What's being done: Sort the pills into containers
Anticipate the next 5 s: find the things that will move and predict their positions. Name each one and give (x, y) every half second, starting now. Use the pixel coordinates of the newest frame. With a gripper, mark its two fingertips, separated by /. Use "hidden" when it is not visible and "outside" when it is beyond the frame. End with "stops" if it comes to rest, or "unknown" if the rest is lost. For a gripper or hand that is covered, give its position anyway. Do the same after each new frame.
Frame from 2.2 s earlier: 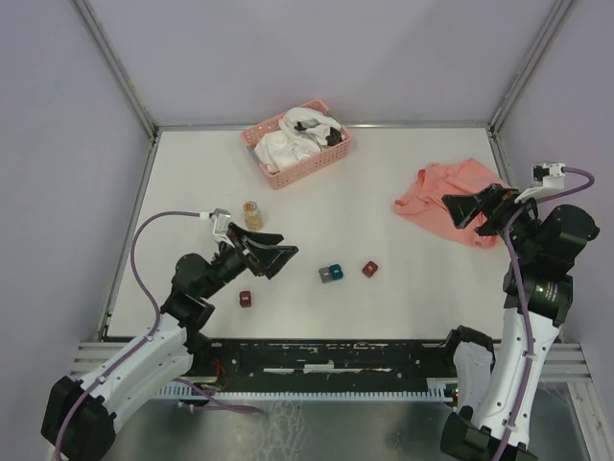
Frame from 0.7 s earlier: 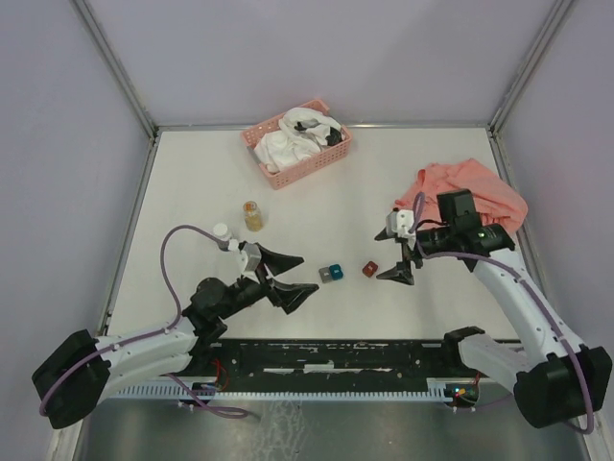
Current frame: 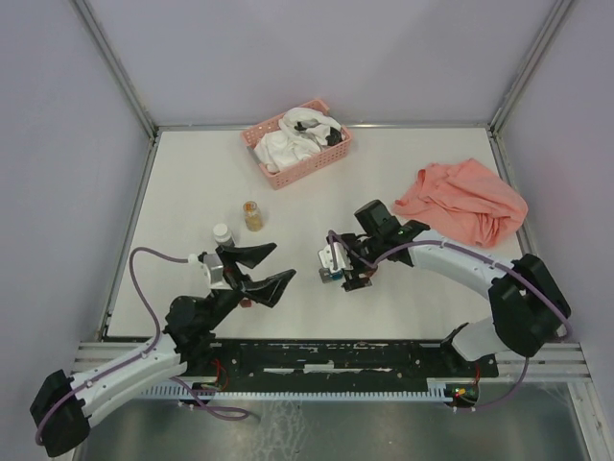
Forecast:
grey and teal pill box: (331, 274) (331, 274) hidden hidden hidden hidden (346, 246) (345, 242) (345, 240) (344, 237) (342, 234)
robot's left gripper: (276, 245)/(294, 268) (262, 246)/(281, 261) (263, 249)/(283, 261) (263, 250)/(283, 262) (266, 253)/(284, 265) (274, 254)/(290, 271) (287, 249)/(302, 260) (289, 249)/(302, 254) (291, 251)/(303, 253) (295, 256)/(311, 254) (312, 254)/(330, 249)
robot's right gripper: (342, 285)/(331, 256) (330, 287)/(323, 262) (327, 285)/(322, 265) (326, 286)/(322, 269) (326, 281)/(323, 267) (328, 265)/(328, 252) (335, 244)/(339, 233) (335, 238)/(340, 228) (336, 236)/(341, 227) (335, 233)/(341, 225) (334, 228)/(341, 222)

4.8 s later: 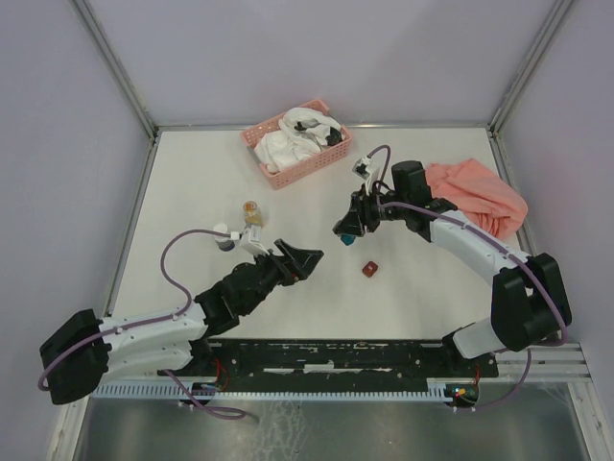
grey and teal pill box: (343, 235) (341, 232) hidden hidden hidden (331, 229) (322, 232) (322, 240) (322, 245) stops
robot's left gripper: (304, 256)/(321, 251) (324, 249)/(344, 243) (328, 240)/(350, 233) (329, 236)/(348, 229) (334, 228)/(340, 226) (329, 230)/(335, 229) (317, 235)/(323, 235) (319, 240)/(324, 240) (319, 248)/(324, 249) stops

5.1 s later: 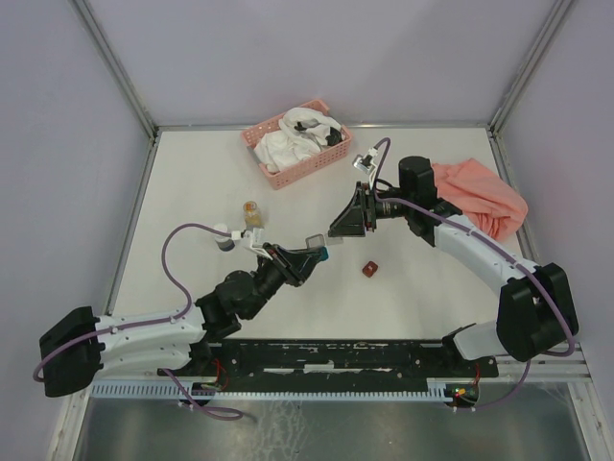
grey and teal pill box: (319, 247) (313, 244) (313, 245) (314, 244) (317, 248) (327, 265) (335, 286) (337, 288) (337, 292) stops
robot's left gripper: (316, 248)/(320, 248) (307, 244)/(312, 244) (311, 247)/(316, 247) (313, 247)/(317, 247) (300, 248)/(317, 250) (290, 260)/(312, 270) (295, 271)/(314, 282) (305, 283)/(317, 286) (317, 285)/(327, 287) (323, 288)/(329, 289) (323, 292)/(326, 292)
robot's right gripper: (328, 233)/(330, 227) (329, 238)/(332, 232) (328, 231)/(330, 227) (327, 227)/(327, 227) (329, 232)/(329, 232) (333, 246)/(333, 246) (337, 266)/(337, 266) (334, 271)/(334, 271) (334, 274)/(334, 274) stops

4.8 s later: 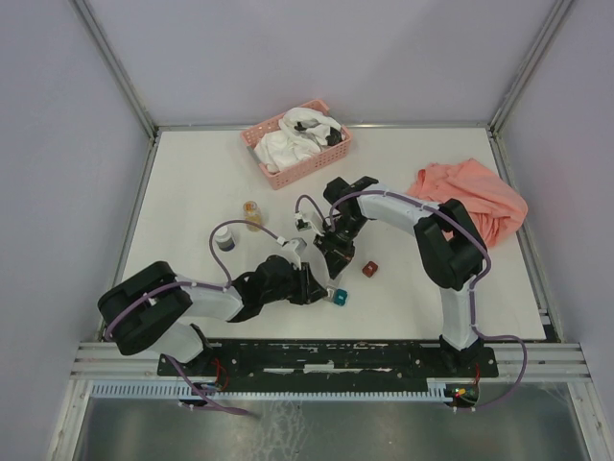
robot's left gripper: (322, 292)/(326, 292) (322, 292)/(325, 292) (322, 292)/(325, 293) (323, 292)/(326, 292) (323, 292)/(326, 292) (323, 291)/(326, 292) (319, 288)/(328, 289) (313, 277)/(329, 281) (297, 255)/(319, 266) (284, 244)/(311, 259) (258, 227)/(285, 233)
robot's right gripper: (332, 277)/(332, 276) (331, 278)/(333, 272) (335, 275)/(337, 267) (335, 275)/(338, 268) (334, 275)/(338, 267) (338, 272)/(340, 268) (337, 270)/(341, 261) (341, 260)/(345, 247) (356, 249)/(358, 234) (367, 246)/(368, 228) (365, 246)/(367, 222)

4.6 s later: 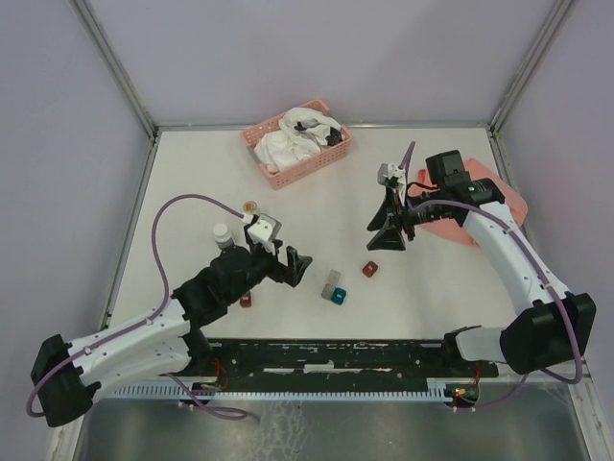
grey and teal pill box: (334, 293) (334, 293) (334, 293) hidden hidden hidden (328, 275) stops
robot's left gripper: (282, 241)/(309, 256) (258, 225)/(285, 231) (256, 221)/(282, 226) (248, 228)/(273, 231) (248, 228)/(273, 231) (247, 228)/(273, 232) (244, 228)/(269, 230) (238, 207)/(265, 207) (236, 206)/(255, 205) stops
robot's right gripper: (367, 246)/(367, 228) (364, 245)/(365, 221) (354, 300)/(349, 291) (341, 322)/(341, 322) (337, 302)/(337, 301) (337, 288)/(337, 286) (337, 285)/(337, 282) (346, 269)/(345, 263) (350, 263)/(350, 256) stops

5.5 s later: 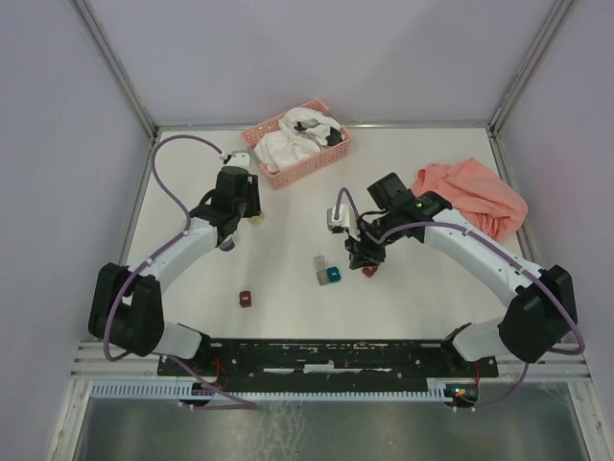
clear bottle of yellow pills: (253, 210) (293, 233) (323, 256) stops
robot's left gripper: (244, 202)/(257, 202) (275, 226)/(285, 227) (307, 247)/(312, 252) (315, 251)/(321, 256) (313, 248)/(319, 252) stops
robot's right gripper: (351, 267)/(350, 260) (341, 272)/(341, 245) (334, 266)/(333, 232) (329, 279)/(326, 245) (322, 282)/(321, 252) (320, 277)/(319, 252) stops

